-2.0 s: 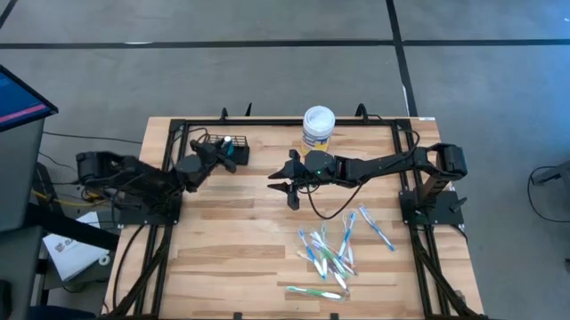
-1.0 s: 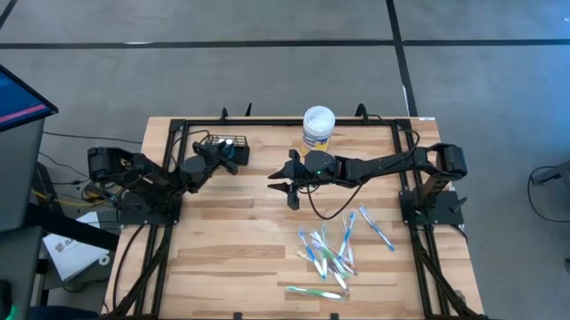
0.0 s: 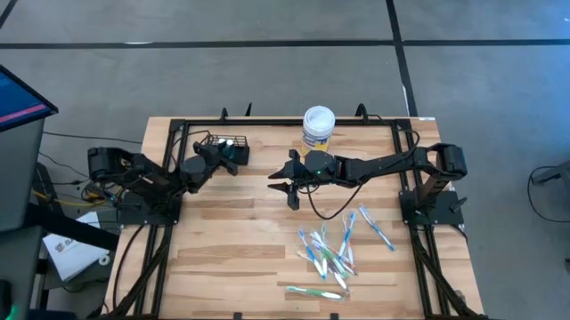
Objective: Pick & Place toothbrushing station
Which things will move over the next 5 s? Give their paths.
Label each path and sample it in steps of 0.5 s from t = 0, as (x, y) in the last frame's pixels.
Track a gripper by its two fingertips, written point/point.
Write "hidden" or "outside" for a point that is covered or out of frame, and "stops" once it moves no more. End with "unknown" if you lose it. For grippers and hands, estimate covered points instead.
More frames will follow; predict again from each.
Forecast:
robot's left gripper: (229, 142)/(233, 145) (229, 142)/(233, 145) (230, 142)/(235, 145) (230, 142)/(235, 146) (230, 143)/(236, 146) (231, 143)/(236, 147) (236, 146)/(240, 151) (247, 167)/(249, 173) (249, 176)/(250, 182) stops
robot's right gripper: (268, 186)/(268, 179) (268, 186)/(268, 179) (268, 186)/(268, 179) (268, 186)/(268, 179) (268, 186)/(268, 179) (268, 186)/(268, 179) (272, 191)/(272, 184) (293, 216)/(293, 210) (311, 235)/(313, 229) (319, 240)/(320, 234) (319, 242)/(321, 236)

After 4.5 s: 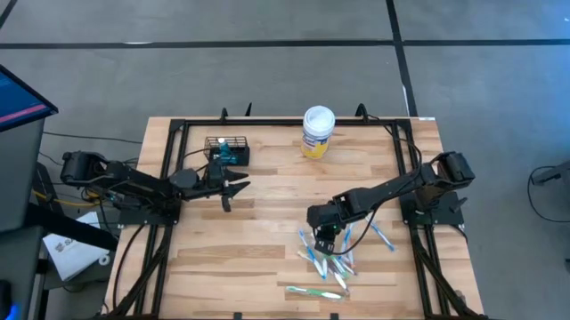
light green toothbrush: (330, 252) (328, 251) (326, 250) (305, 235) (277, 216) (266, 207) (263, 200) (259, 193) (258, 192) (247, 176) (235, 158)
robot's left gripper: (249, 176)/(250, 182) (249, 176)/(250, 182) (249, 176)/(250, 182) (249, 177)/(250, 183) (250, 183)/(250, 190) (249, 188)/(247, 194) (255, 187)/(253, 194) (263, 188)/(261, 194) (261, 189)/(261, 189) (248, 176)/(248, 176) (237, 153)/(237, 153)
robot's right gripper: (319, 240)/(320, 234) (319, 242)/(321, 236) (316, 239)/(316, 239) (295, 228)/(295, 228) (271, 210)/(271, 210) (261, 196)/(261, 196) (258, 189)/(258, 189) (258, 188)/(258, 188) (260, 189)/(260, 189) (266, 198)/(266, 192) (271, 212)/(271, 207)

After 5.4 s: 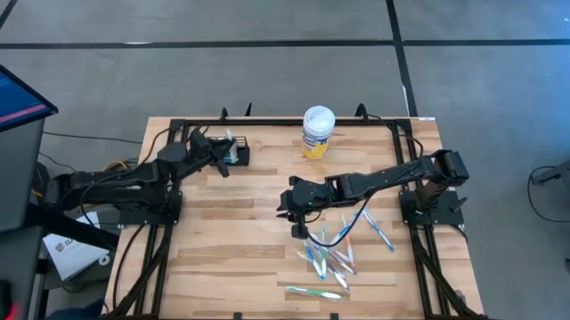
light green toothbrush: (232, 146) (210, 127) (207, 125) (208, 127) (209, 133) (210, 137) stops
robot's left gripper: (234, 139)/(234, 139) (213, 121)/(213, 121) (207, 117)/(207, 117) (210, 120)/(210, 120) (211, 128)/(212, 128) (210, 130)/(212, 132) (208, 131)/(212, 133) (204, 130)/(212, 133) (213, 136)/(220, 140) (227, 153)/(232, 159) (238, 174)/(239, 181)
robot's right gripper: (277, 216)/(277, 211) (278, 218)/(278, 213) (277, 217)/(277, 212) (276, 217)/(276, 212) (276, 217)/(276, 212) (276, 217)/(276, 212) (276, 217)/(276, 212) (279, 215)/(279, 211) (298, 222)/(298, 218) (307, 231)/(307, 226) (327, 240)/(327, 235)

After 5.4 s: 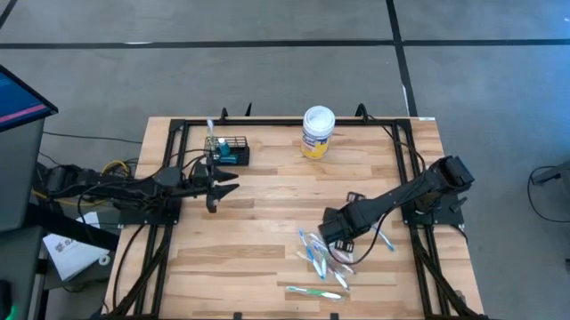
light blue and white toothbrush: (377, 228) (377, 228) (377, 228) (378, 228) (380, 226) (364, 217) (312, 195) (277, 190) (268, 187) stops
robot's left gripper: (238, 176)/(239, 184) (238, 176)/(239, 184) (238, 176)/(239, 183) (238, 176)/(239, 183) (238, 176)/(239, 183) (238, 175)/(239, 183) (237, 174)/(237, 182) (245, 174)/(244, 182) (262, 177)/(261, 186) (269, 180)/(269, 189) (269, 185)/(269, 185)
robot's right gripper: (346, 223)/(347, 219) (365, 217)/(367, 214) (367, 219)/(370, 216) (369, 219)/(372, 216) (369, 220)/(370, 220) (355, 211)/(355, 211) (307, 191)/(307, 190) (273, 187)/(273, 187) (265, 185)/(265, 185) stops

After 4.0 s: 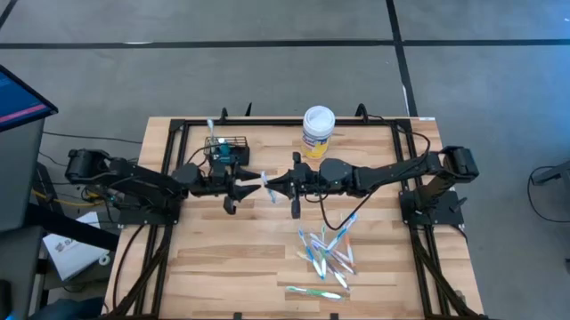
light blue and white toothbrush: (268, 187) (269, 185) (271, 184) (268, 182) (250, 172) (233, 155) (221, 145) (212, 137) (208, 135) (208, 139) (208, 147)
robot's left gripper: (262, 177)/(261, 186) (269, 180)/(269, 189) (269, 185)/(269, 185) (267, 183)/(267, 183) (248, 173)/(248, 173) (235, 159)/(235, 159) (220, 144)/(220, 144) (209, 136)/(209, 136) (204, 134)/(204, 134) (205, 141)/(205, 141) (208, 148)/(208, 148)

